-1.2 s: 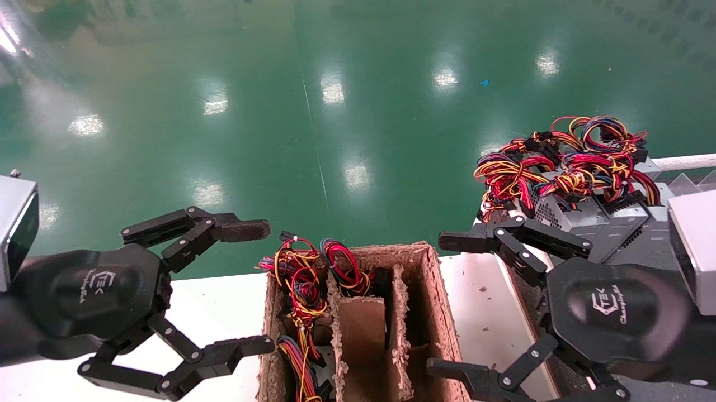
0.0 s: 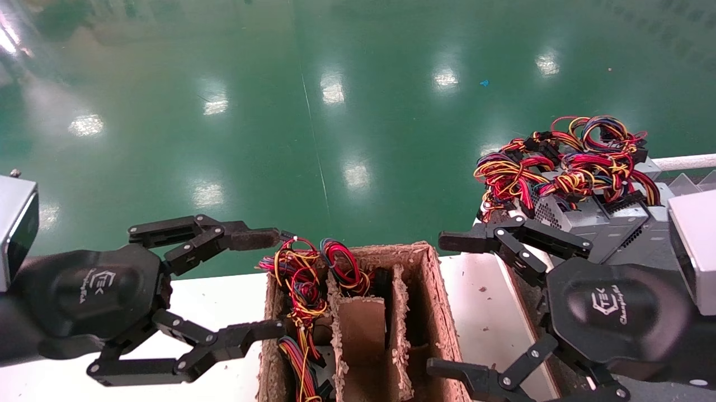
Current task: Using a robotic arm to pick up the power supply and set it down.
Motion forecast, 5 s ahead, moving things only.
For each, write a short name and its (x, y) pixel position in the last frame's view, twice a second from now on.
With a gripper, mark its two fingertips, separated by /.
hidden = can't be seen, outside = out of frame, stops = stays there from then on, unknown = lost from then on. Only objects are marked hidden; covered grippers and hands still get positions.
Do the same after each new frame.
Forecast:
robot's left gripper: (242, 352)/(241, 266) (253, 329)/(251, 282) (256, 310)/(255, 297) (256, 309)/(255, 298) (253, 324)/(252, 285) (244, 348)/(242, 268) (236, 360)/(235, 261) stops
robot's right gripper: (433, 362)/(436, 264) (433, 362)/(436, 264) (433, 362)/(436, 265) (408, 366)/(414, 280) (367, 381)/(378, 303) outside/(333, 344) outside/(315, 373) outside/(301, 371) outside/(286, 371) outside/(278, 371) (264, 397)/(268, 381)

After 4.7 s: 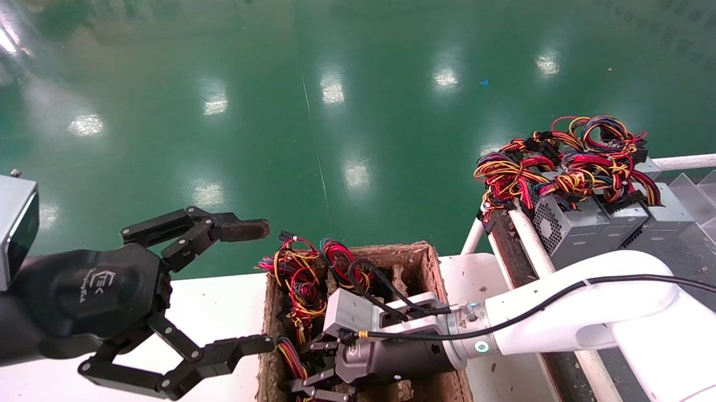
grey power supply with cables: (310, 386) (310, 382) (310, 377) (324, 332) (380, 259) (494, 215) (607, 248) (636, 266) (627, 265) (605, 248) (599, 246)
robot's right gripper: outside/(274, 376) (262, 390)/(264, 380) (267, 350)/(268, 346) (294, 280)/(296, 275) (366, 185)/(368, 180) (515, 162)/(516, 156) (641, 192)/(643, 188) (687, 215)/(689, 211) (636, 213)/(638, 209) (607, 197)/(610, 194) (593, 196)/(597, 191)

